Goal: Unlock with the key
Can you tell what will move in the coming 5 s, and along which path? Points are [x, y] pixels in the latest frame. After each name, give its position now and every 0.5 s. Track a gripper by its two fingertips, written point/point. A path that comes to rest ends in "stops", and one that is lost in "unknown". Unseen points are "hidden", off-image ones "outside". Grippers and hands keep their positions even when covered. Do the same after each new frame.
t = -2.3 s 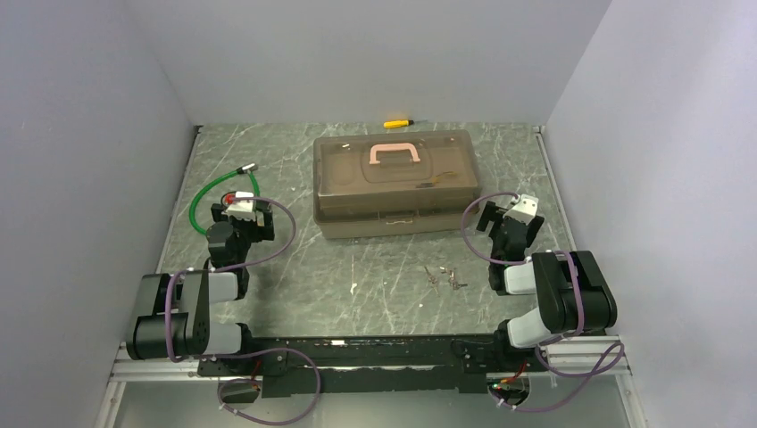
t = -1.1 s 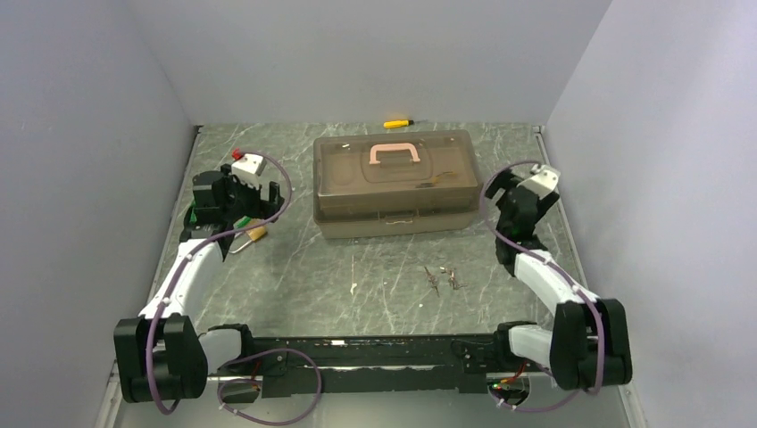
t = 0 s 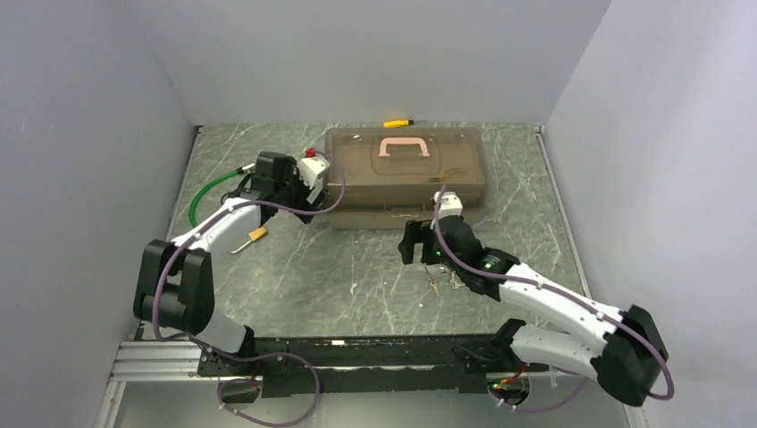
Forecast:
brown toolbox with pink handle: [406, 176] [424, 167] [443, 155] [445, 150] [445, 144] [444, 139] stops
green cable lock: [225, 202] [225, 202] [225, 202] [225, 202] [225, 202] [225, 202] [225, 202] [225, 202] [228, 205] [255, 217] [293, 231]
brass padlock: [247, 239] [247, 239] [247, 239] [247, 239] [247, 239] [247, 239] [247, 239] [247, 239] [248, 240] [269, 254] [297, 273]
robot's left gripper: [298, 188]/[320, 210] [322, 165]/[342, 187] [321, 161]/[341, 181] [243, 160]/[270, 176] [202, 193]/[233, 206] [209, 198]/[233, 212] [216, 199]/[237, 215] [222, 192]/[239, 210] [237, 200]/[246, 217] [268, 211]/[273, 227] [318, 232]/[322, 250]
robot's right gripper: [401, 245]/[433, 241] [373, 219]/[404, 213] [405, 190]/[436, 193] [404, 180]/[434, 183] [357, 196]/[385, 191] [376, 177]/[404, 178] [402, 168]/[430, 173] [409, 175]/[437, 179] [408, 173]/[437, 176] [419, 175]/[450, 178] [427, 189]/[458, 193]

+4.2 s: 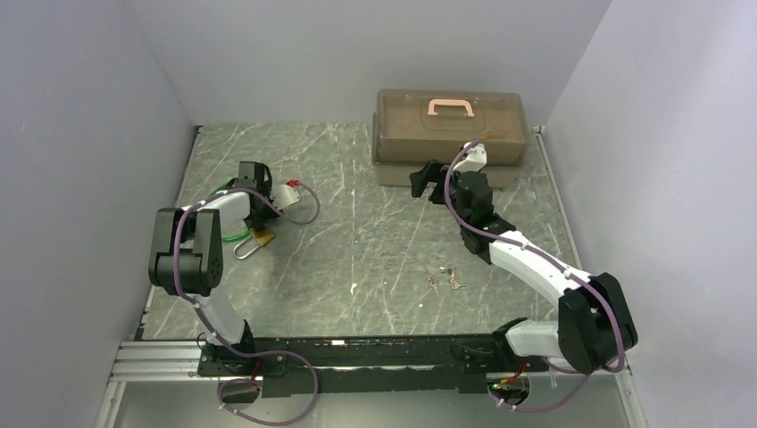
green cable lock: [235, 209] [273, 223] [311, 238] stops
brass padlock: [254, 244] [282, 263] [310, 282] stops
small keys on a ring: [432, 281] [432, 281] [432, 281] hidden hidden hidden hidden hidden [420, 271] [418, 268] [417, 265]
bunch of silver keys: [451, 278] [451, 278] [451, 278] hidden hidden hidden [426, 279] stops
robot's left gripper: [247, 205]/[254, 222] [303, 221]/[307, 239] [334, 235]/[338, 256] [301, 191]/[316, 216] [279, 209]/[297, 233] [272, 216]/[291, 239] [268, 217]/[288, 240] stops
robot's right gripper: [412, 174]/[442, 178] [423, 177]/[454, 181] [432, 211]/[463, 217] [428, 260]/[460, 265] [430, 278]/[462, 284] [403, 274]/[431, 274] [371, 264]/[396, 262] [403, 271]/[432, 271] [416, 261]/[442, 264] [398, 257]/[418, 258] [391, 236]/[413, 238]

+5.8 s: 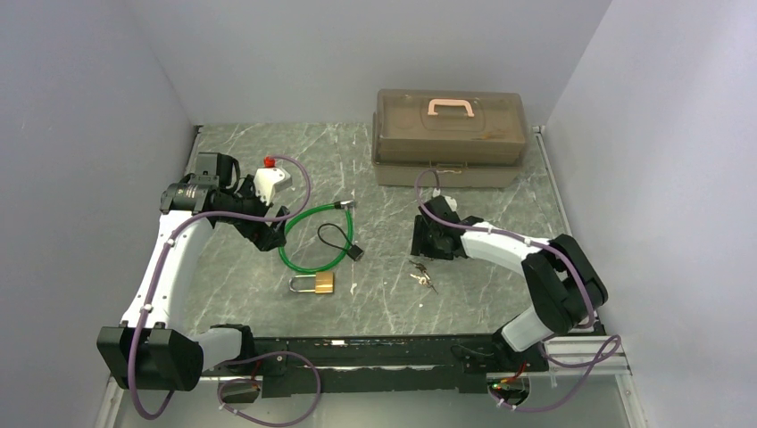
small keys on a ring: [416, 265] [416, 265] [416, 265] [416, 265] [407, 258] [383, 245] [361, 246] [348, 252] [342, 251] stops
robot's left gripper: [264, 220]/[285, 243] [261, 220]/[283, 242] [261, 220]/[282, 242] [260, 219]/[282, 242] [259, 219]/[281, 242] [267, 222]/[286, 244] [313, 228]/[322, 250] [332, 242]/[335, 263] [336, 244]/[338, 258] [335, 241]/[336, 253] [328, 242]/[329, 269]
robot's right gripper: [415, 252]/[434, 255] [391, 249]/[405, 250] [410, 238]/[431, 241] [420, 256]/[432, 257] [410, 249]/[410, 249] [388, 243]/[388, 243] [364, 246]/[364, 246] [350, 242]/[350, 242] stops

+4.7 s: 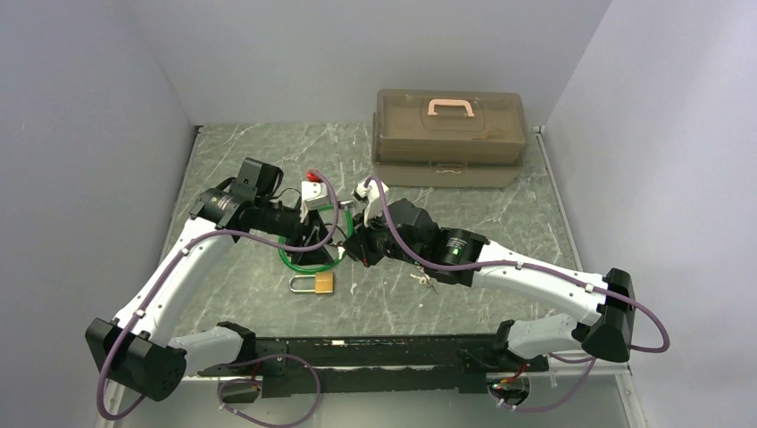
small keys on a ring: [341, 251] [339, 253] [339, 253] [339, 252] hidden hidden hidden hidden hidden [352, 258] [377, 258]
robot's left gripper: [332, 241]/[333, 262] [328, 237]/[331, 263] [332, 250]/[332, 257] [333, 251]/[333, 251] [329, 250]/[329, 250] [326, 254]/[326, 254] [326, 257]/[326, 257] [326, 258]/[326, 258] [326, 259]/[326, 259] [328, 236]/[327, 264] [333, 231]/[331, 262]
robot's right gripper: [344, 244]/[344, 244] [343, 247]/[343, 247] [344, 248]/[344, 248] [343, 248]/[343, 248] [354, 241]/[362, 233] [339, 254]/[346, 240] [331, 254]/[336, 242] [330, 256]/[332, 250] [331, 256]/[331, 256] [349, 251]/[349, 251] [382, 250]/[382, 250]

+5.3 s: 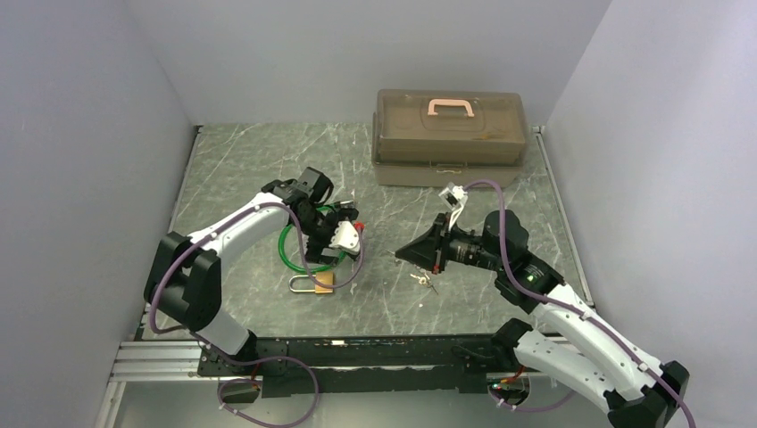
small black padlock with cable loop: [341, 241] [340, 241] [339, 241] [337, 237] [335, 228] [337, 226] [339, 224] [338, 212] [337, 202] stops
small keys on a ring: [396, 258] [403, 253] [410, 248] [414, 245] [415, 245] [412, 247] [408, 248] [397, 240] [388, 234] [385, 232] [382, 230]
robot's left gripper: [347, 235]/[334, 265] [364, 239]/[346, 262] [362, 243]/[351, 256] [361, 250]/[352, 260] [359, 239]/[355, 246] [350, 234]/[346, 244] [360, 246]/[356, 256] [364, 221]/[362, 232] [365, 208]/[365, 219] stops
robot's right gripper: [396, 252]/[396, 252] [408, 245]/[408, 245] [412, 238]/[412, 238] [414, 237]/[414, 237] [416, 235]/[416, 235] [412, 235]/[412, 235] [409, 240]/[409, 240] [405, 227]/[405, 227] [387, 226]/[387, 226] [384, 223]/[384, 223] [381, 222]/[381, 222]

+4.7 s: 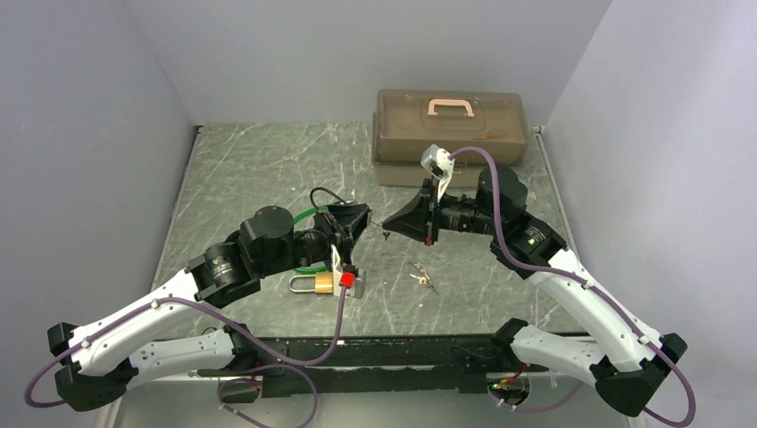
small black padlock with cable loop: [338, 205] [337, 205] [335, 206] [331, 204] [326, 202] [321, 201] [318, 201] stops
small keys on a ring: [383, 231] [381, 229] [377, 228] [372, 228] [367, 227] [363, 224] [359, 224] [354, 223] stops
robot's left gripper: [367, 211]/[366, 222] [366, 212]/[366, 222] [365, 212]/[364, 223] [359, 211]/[358, 221] [357, 212]/[355, 221] [354, 206]/[353, 216] [351, 207]/[350, 217] [345, 207]/[345, 217] [343, 204]/[342, 213] stops
robot's right gripper: [383, 223]/[383, 223] [379, 221]/[379, 221] [377, 220]/[377, 220] [368, 221]/[368, 221] [366, 221]/[366, 221] [362, 216]/[362, 216] [358, 216]/[358, 216] [352, 218]/[352, 218] [348, 214]/[348, 214] stops

